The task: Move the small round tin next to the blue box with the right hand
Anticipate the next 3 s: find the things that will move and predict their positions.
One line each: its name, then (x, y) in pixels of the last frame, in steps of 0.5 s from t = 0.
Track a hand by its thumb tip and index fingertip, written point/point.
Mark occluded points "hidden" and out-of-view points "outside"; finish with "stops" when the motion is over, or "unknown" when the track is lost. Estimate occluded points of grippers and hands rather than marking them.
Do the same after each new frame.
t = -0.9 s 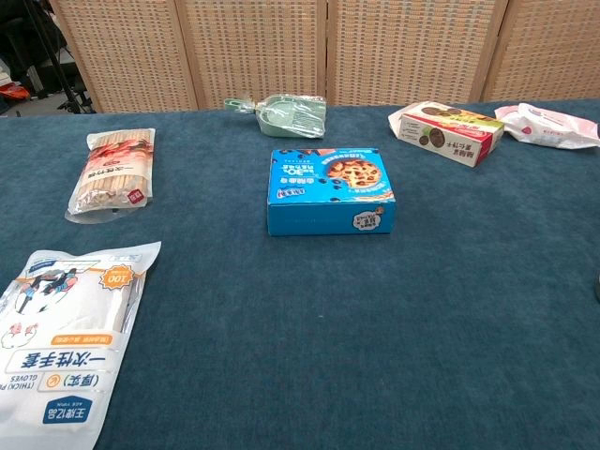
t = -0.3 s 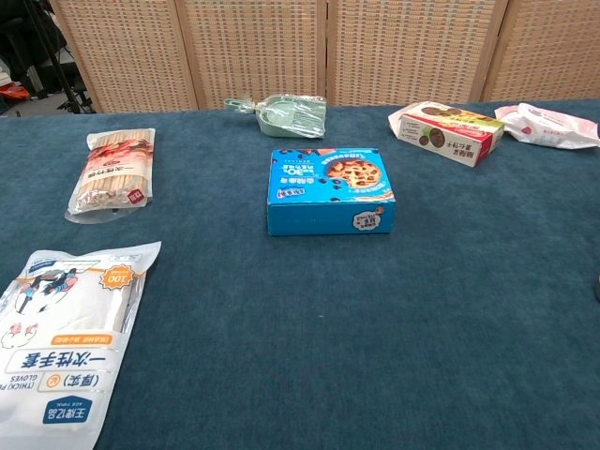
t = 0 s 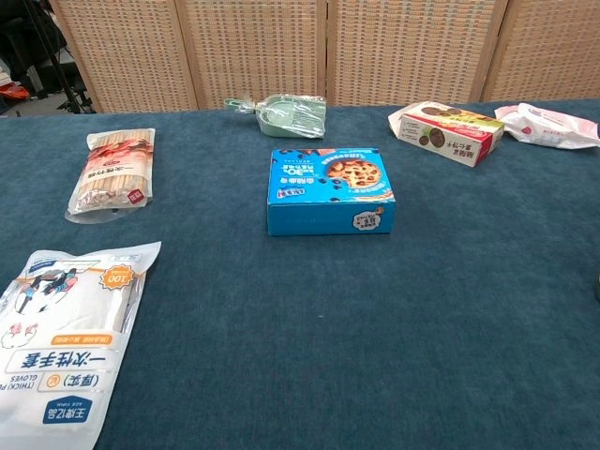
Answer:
small round yellow tin: (598, 287) (598, 287) (598, 287) (564, 215) (480, 170) (448, 188) (440, 190)
right robot hand: outside (598, 277)/(580, 233) (598, 309)/(598, 262) (582, 242)/(537, 191) (489, 195)/(467, 150) (457, 208)/(440, 167) (459, 205)/(422, 142)

